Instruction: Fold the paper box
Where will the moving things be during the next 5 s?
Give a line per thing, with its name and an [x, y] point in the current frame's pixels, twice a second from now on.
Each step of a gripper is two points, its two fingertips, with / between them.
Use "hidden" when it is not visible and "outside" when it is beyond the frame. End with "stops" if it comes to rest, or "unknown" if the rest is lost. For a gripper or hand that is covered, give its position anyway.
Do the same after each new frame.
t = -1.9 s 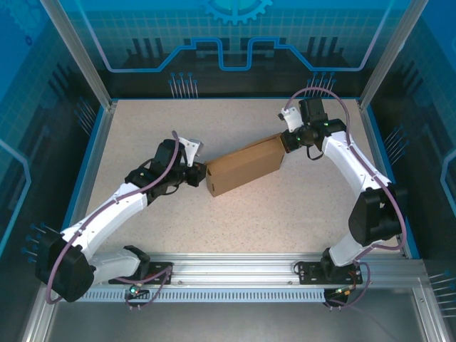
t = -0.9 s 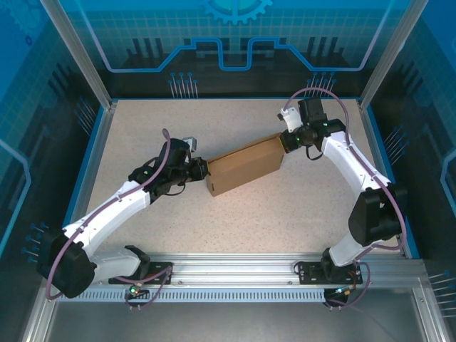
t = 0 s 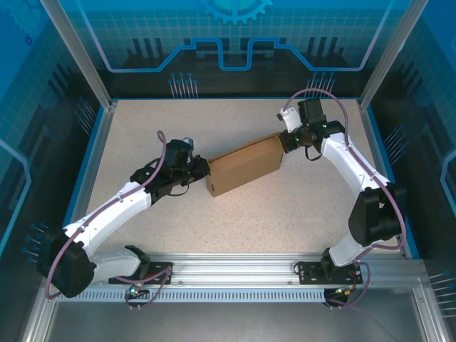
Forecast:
robot's left gripper: [205, 168]/[207, 167] [206, 171]/[210, 170] [200, 169]/[212, 168] [205, 143]/[219, 145] [218, 144]/[231, 147] [223, 149]/[232, 152] [225, 154]/[233, 156] [226, 155]/[234, 158] [226, 155]/[234, 159] [226, 155]/[234, 159] [222, 156]/[234, 162]
robot's right gripper: [282, 140]/[282, 140] [283, 142]/[283, 142] [283, 143]/[283, 143] [282, 143]/[283, 143] [282, 143]/[282, 143] [282, 143]/[282, 143] [281, 143]/[282, 143] [281, 144]/[288, 141] [275, 136]/[288, 131] [271, 137]/[283, 134] [272, 141]/[283, 139]

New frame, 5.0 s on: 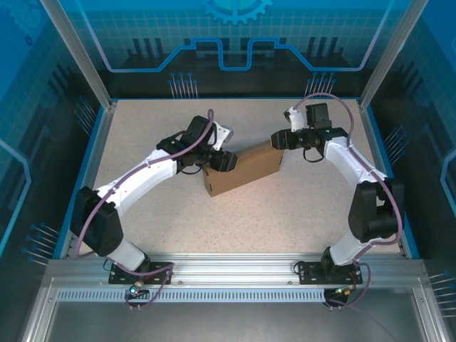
robot's left gripper: [222, 156]/[234, 162] [198, 160]/[214, 160] [197, 169]/[209, 164] [201, 169]/[208, 166] [202, 168]/[207, 165] [201, 168]/[208, 165] [201, 169]/[209, 166] [202, 168]/[209, 166] [202, 169]/[210, 166] [203, 169]/[210, 166] [205, 166]/[210, 163]
robot's right gripper: [272, 141]/[283, 139] [272, 141]/[282, 139] [272, 141]/[282, 139] [274, 142]/[284, 141] [276, 145]/[285, 144] [278, 153]/[284, 152] [278, 153]/[285, 152] [280, 155]/[289, 154] [282, 159]/[286, 159] [279, 157]/[287, 157] [277, 152]/[285, 154]

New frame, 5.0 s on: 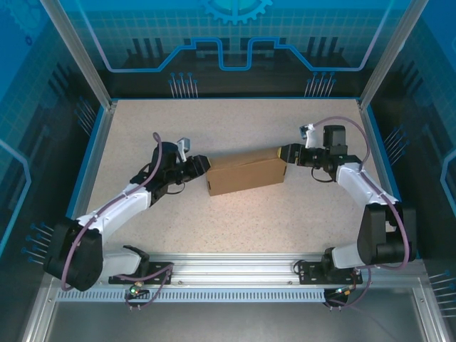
brown cardboard box: [247, 171] [244, 148] [242, 149] [239, 154] [238, 165] [241, 168] stops
robot's left gripper: [205, 166]/[210, 163] [203, 143]/[209, 140] [202, 140]/[210, 137] [200, 152]/[208, 149] [201, 181]/[210, 179] [202, 179]/[213, 177] [188, 171]/[205, 170] [154, 162]/[180, 161] [138, 163]/[163, 158] [144, 162]/[168, 159] [149, 159]/[172, 158]
robot's right gripper: [277, 152]/[285, 154] [275, 131]/[283, 132] [274, 130]/[281, 131] [271, 150]/[279, 149] [269, 174]/[278, 174] [269, 180]/[279, 180] [278, 164]/[292, 163] [302, 154]/[329, 151] [310, 156]/[338, 158] [303, 164]/[328, 165] [299, 158]/[324, 156]

